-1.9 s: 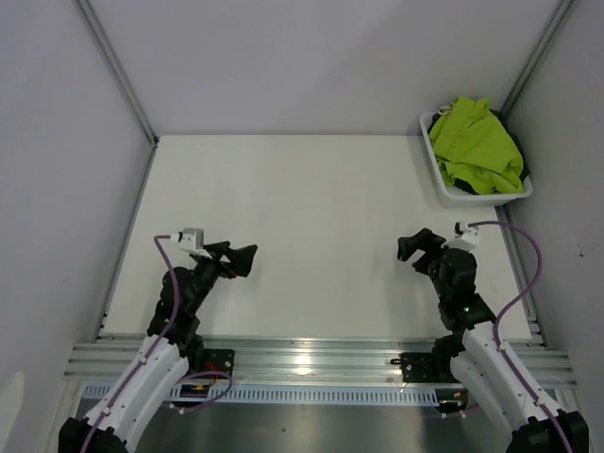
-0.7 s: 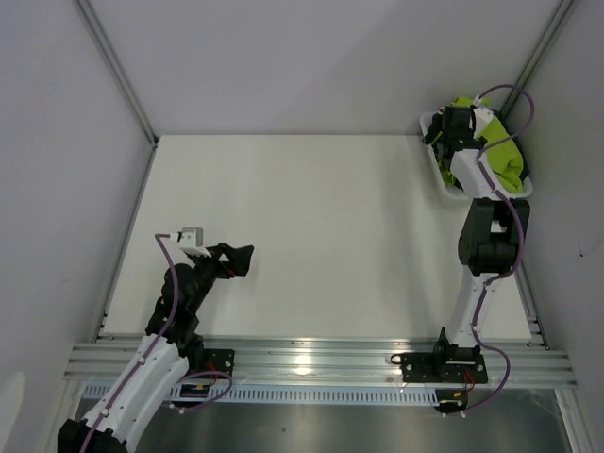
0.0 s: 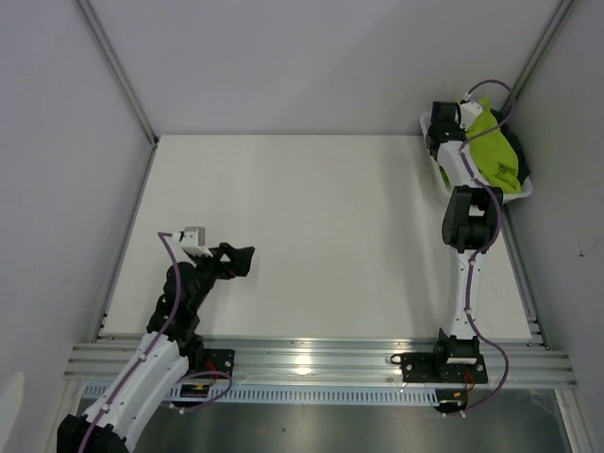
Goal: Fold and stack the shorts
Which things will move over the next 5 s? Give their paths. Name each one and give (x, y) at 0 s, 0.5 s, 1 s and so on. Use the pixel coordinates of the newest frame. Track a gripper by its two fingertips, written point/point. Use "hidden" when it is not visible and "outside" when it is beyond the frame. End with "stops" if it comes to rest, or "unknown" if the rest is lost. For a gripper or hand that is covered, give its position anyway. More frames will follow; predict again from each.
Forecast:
lime green shorts: (475, 146) (460, 146) (432, 142) (374, 214) (356, 243) (340, 267) (341, 266) (343, 265) (343, 259) (347, 248) (349, 246)
robot's left gripper: (226, 248)/(252, 247) (226, 247)/(252, 247) (227, 246)/(253, 247) (228, 243)/(253, 245) (218, 243)/(245, 242) (237, 249)/(261, 252) (242, 253)/(264, 256) (251, 259)/(273, 264) (266, 260)/(290, 274) (267, 260)/(294, 274) (280, 263)/(302, 277)
robot's right gripper: (446, 143)/(446, 143) (459, 93)/(459, 93) (459, 47)/(459, 47) (345, 164)/(345, 164) (331, 255)/(331, 255) (344, 268)/(369, 264) (357, 272)/(382, 268) (375, 276)/(375, 276) (375, 257)/(375, 257) (376, 235)/(376, 235) (372, 231)/(372, 231)

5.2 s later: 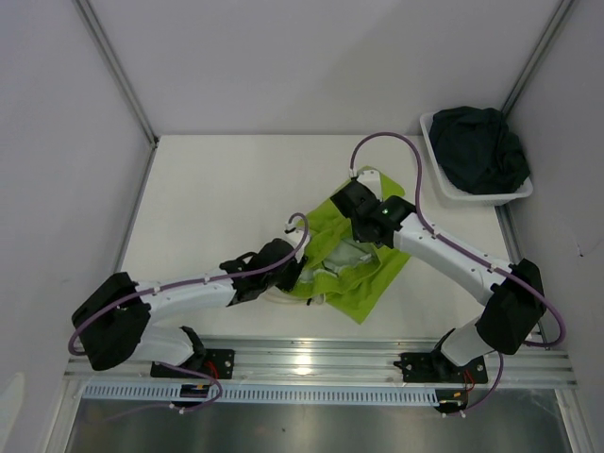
lime green shorts: (350, 245) (338, 245) (319, 242) (314, 239) (305, 202) (296, 216) (288, 254) (317, 243) (319, 236) stops
robot's left gripper: (287, 268)/(298, 275) (276, 244)/(276, 244) (260, 221)/(260, 221) (250, 215)/(250, 215) (229, 166)/(229, 166) (161, 149)/(161, 149) (195, 141)/(195, 141) (234, 158)/(263, 147) (218, 161)/(247, 148) (181, 185)/(208, 166) (164, 186)/(192, 166)
robot's right gripper: (369, 230)/(369, 230) (373, 251)/(373, 251) (349, 266)/(360, 265) (349, 270)/(351, 270) (360, 199)/(360, 199) (390, 178)/(390, 178) (387, 170)/(387, 170) (375, 129)/(396, 138) (317, 210)/(343, 207) (245, 281)/(263, 274) (208, 289)/(228, 283)

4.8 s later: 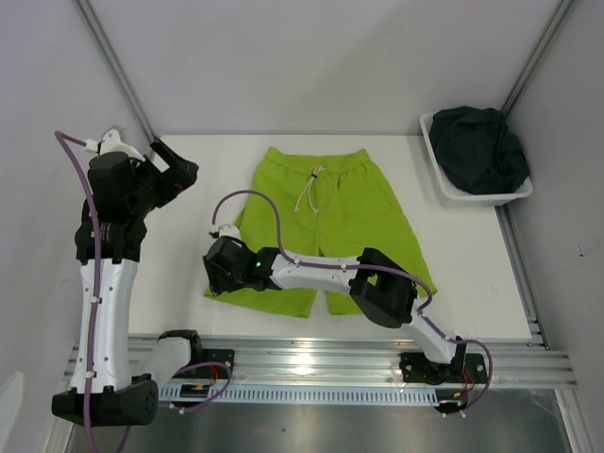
lime green shorts: (319, 236) (319, 236) (336, 237) (346, 242) (347, 246) (348, 247) (349, 247) (346, 248) (333, 248) (311, 245) (309, 248)
robot's left gripper: (166, 185)/(194, 165) (161, 189)/(190, 169) (165, 195)/(194, 176) (206, 205)/(233, 191) (230, 218)/(255, 205) (242, 211)/(264, 198) (252, 216)/(266, 203) (260, 202)/(260, 202) (239, 206)/(239, 206) (212, 201)/(216, 197) (203, 208)/(224, 190)
robot's right gripper: (213, 288)/(232, 281) (206, 291)/(222, 288) (245, 301)/(245, 301) (262, 343)/(262, 343) (283, 357)/(283, 357) (285, 358)/(285, 358) (290, 357)/(290, 357) (284, 361)/(284, 361) (271, 365)/(271, 365) (281, 351)/(281, 351) (320, 329)/(320, 329)

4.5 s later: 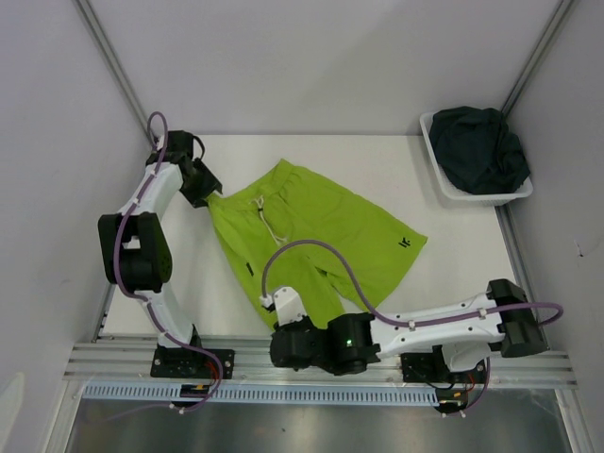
lime green shorts: (309, 244) (309, 248) (310, 252) (310, 252) (310, 251) (317, 246) (325, 244) (328, 244) (327, 246) (323, 250) (300, 256)
robot's left gripper: (208, 204)/(220, 194) (203, 210)/(224, 192) (193, 239)/(205, 222) (201, 228)/(202, 225) (201, 225)/(203, 221) (214, 216)/(222, 205) (216, 212)/(227, 198) (226, 205)/(234, 191) (236, 199)/(237, 197) (226, 208)/(226, 208) (193, 202)/(193, 202)
robot's right gripper: (288, 347)/(288, 347) (321, 327)/(321, 327) (324, 317)/(324, 317) (319, 317)/(319, 317) (316, 317)/(316, 317) (313, 319)/(313, 319) (308, 332)/(308, 332) (302, 337)/(302, 337) (298, 340)/(298, 340) (252, 372)/(252, 372) (253, 373)/(253, 373)

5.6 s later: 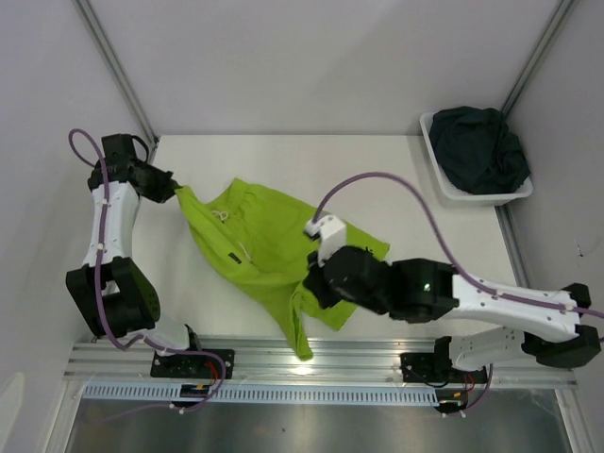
lime green shorts: (280, 255) (291, 245) (306, 233) (317, 229) (307, 226) (277, 227) stops
robot's left gripper: (179, 189)/(179, 189) (188, 173)/(188, 173) (222, 154)/(222, 154) (253, 151)/(253, 151) (219, 139)/(219, 139) (178, 169)/(178, 169) (181, 158)/(181, 158) (195, 147)/(195, 147) stops
robot's right gripper: (304, 282)/(304, 282) (361, 233)/(361, 233) (384, 231)/(384, 231) (400, 238)/(400, 238) (370, 241)/(370, 241) (331, 267)/(331, 267) (366, 227)/(366, 227) (364, 225)/(372, 225) (334, 221)/(345, 221) (324, 216)/(333, 220) (325, 208)/(334, 213)

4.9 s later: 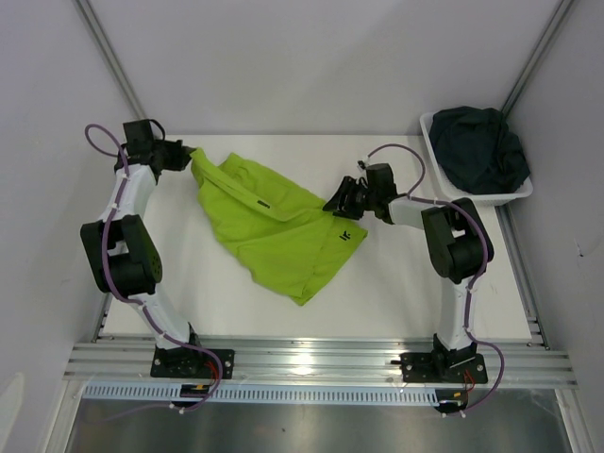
lime green shorts: (275, 226) (275, 226) (275, 226) (274, 227) (271, 229) (274, 231) (277, 233) (280, 231) (281, 226) (287, 222) (290, 219)
robot's left gripper: (194, 151)/(194, 151) (193, 152)/(193, 152) (193, 152)/(193, 152) (193, 152)/(193, 152) (194, 153)/(194, 153) (190, 148)/(190, 148) (190, 148)/(190, 148) (181, 142)/(181, 142) (196, 145)/(196, 145) (211, 152)/(211, 152) (217, 152)/(218, 145)
robot's right gripper: (324, 209)/(333, 213) (327, 214)/(336, 218) (325, 210)/(333, 214) (322, 213)/(322, 213) (309, 240)/(309, 240) (321, 243)/(321, 243) (318, 262)/(318, 262) (320, 276)/(320, 276) (363, 223)/(363, 223) (372, 210)/(372, 210) (376, 208)/(376, 208)

